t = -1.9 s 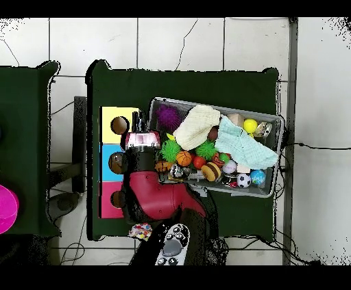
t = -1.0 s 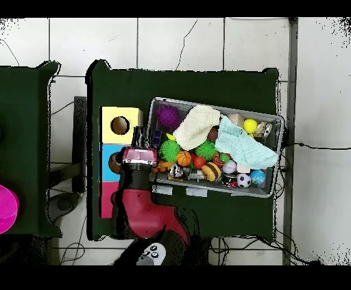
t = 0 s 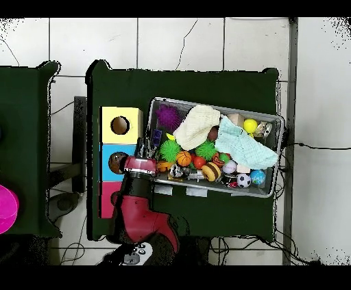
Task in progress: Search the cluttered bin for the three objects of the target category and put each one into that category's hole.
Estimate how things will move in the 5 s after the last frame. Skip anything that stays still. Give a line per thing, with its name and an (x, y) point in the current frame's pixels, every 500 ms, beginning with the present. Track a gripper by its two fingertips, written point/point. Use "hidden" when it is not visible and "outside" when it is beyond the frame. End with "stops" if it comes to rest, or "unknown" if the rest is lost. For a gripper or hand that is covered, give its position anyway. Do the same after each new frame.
small clear plastic bottle: (146, 148) (146, 150) (134, 149) (131, 151) (130, 153) (129, 156) (126, 158) (123, 159) (124, 160) (123, 160) (120, 160)
gripper: (145, 138)/(146, 138) (146, 140)/(146, 140) (134, 139)/(135, 139) (127, 139)/(127, 140) (129, 143)/(129, 143) (129, 147)/(129, 147) (123, 149)/(123, 149) (121, 150)/(121, 150) (121, 152)/(121, 152) (119, 154)/(120, 154) (115, 154)/(126, 158)

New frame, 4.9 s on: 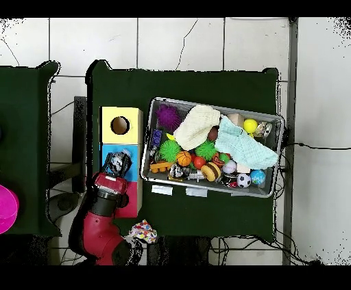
small clear plastic bottle: (120, 160) (120, 160) (123, 160) (128, 158) (133, 158) (133, 159) (133, 159) (131, 156) (121, 158) (119, 161) (122, 161)
gripper: (114, 154)/(125, 157) (115, 154)/(126, 158) (125, 152)/(136, 155) (144, 147)/(154, 150) (154, 148)/(164, 152) (154, 148)/(164, 152) (154, 148)/(164, 152) (146, 146)/(157, 150) (117, 150)/(128, 153) (118, 151)/(128, 153) (121, 150)/(131, 153)

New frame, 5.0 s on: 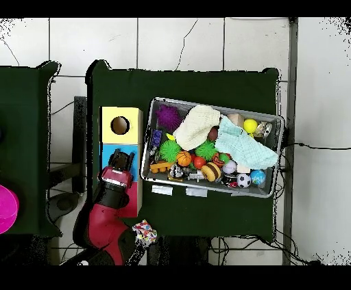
gripper: (121, 150)/(131, 153) (121, 150)/(131, 153) (127, 146)/(138, 147) (170, 141)/(181, 144) (195, 146)/(205, 150) (192, 127)/(202, 130) (194, 111)/(204, 114) (195, 109)/(206, 112) (210, 116)/(221, 118) (226, 131)/(236, 134) (234, 149)/(244, 152)

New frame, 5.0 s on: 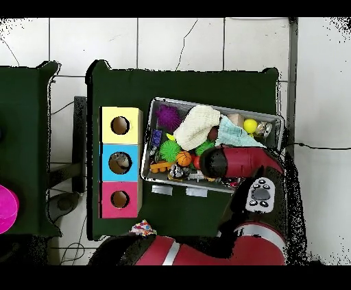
light blue cloth: (244, 144) (247, 144) (250, 146) (249, 146) (242, 142) (229, 131) (219, 134) (208, 135) (198, 135) (193, 137) (191, 137)
cream cloth: (196, 126) (196, 126) (196, 126) (196, 126) (196, 126) (195, 125) (193, 125) (190, 123) (188, 121) stops
small orange basketball: (184, 158) (184, 158) (184, 158) (184, 158) (182, 157) (180, 153) (181, 156) (179, 157) (178, 157) stops
gripper: (234, 149)/(244, 152) (243, 153)/(252, 156) (250, 156)/(253, 157) (249, 155)/(252, 156) (240, 148)/(243, 149) (221, 133)/(221, 133) (208, 141)/(208, 141) (196, 139)/(196, 139) (187, 136)/(187, 136) (178, 143)/(178, 143) (179, 140)/(179, 140)

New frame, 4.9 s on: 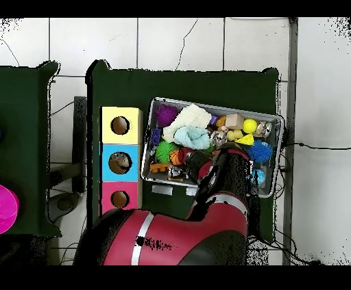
light blue cloth: (192, 137) (188, 134) (187, 132) (189, 132) (189, 134) (192, 136) (197, 139) (201, 140) (203, 140) (204, 141) (206, 143)
small orange basketball: (177, 158) (171, 155) (168, 154) (169, 155) hidden hidden hidden hidden hidden (174, 141) (174, 142)
gripper: (178, 140)/(178, 140) (173, 130)/(173, 130) (176, 129)/(176, 129) (177, 130)/(177, 130) (176, 141)/(176, 141) (184, 144)/(184, 144) (190, 154)/(190, 154) (190, 154)/(200, 155) (197, 153)/(207, 155) (202, 158)/(213, 160) (206, 167)/(216, 168)

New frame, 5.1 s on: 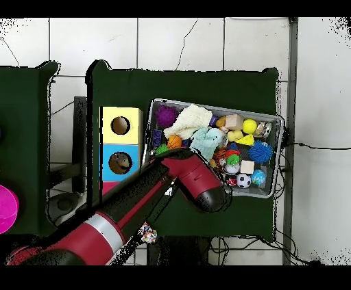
crushed silver can: hidden (219, 176) (219, 176) (219, 176) (219, 176) (221, 173) hidden (224, 163) (224, 163) (224, 164) (227, 170)
gripper: (205, 166)/(216, 168) (205, 172)/(215, 173) (208, 177)/(218, 178) (212, 181)/(223, 182) (215, 184)/(225, 185) (217, 183)/(227, 185) (219, 179)/(228, 182) (222, 170)/(227, 173) (219, 166)/(220, 166) (218, 161)/(218, 161) (218, 161)/(218, 161)

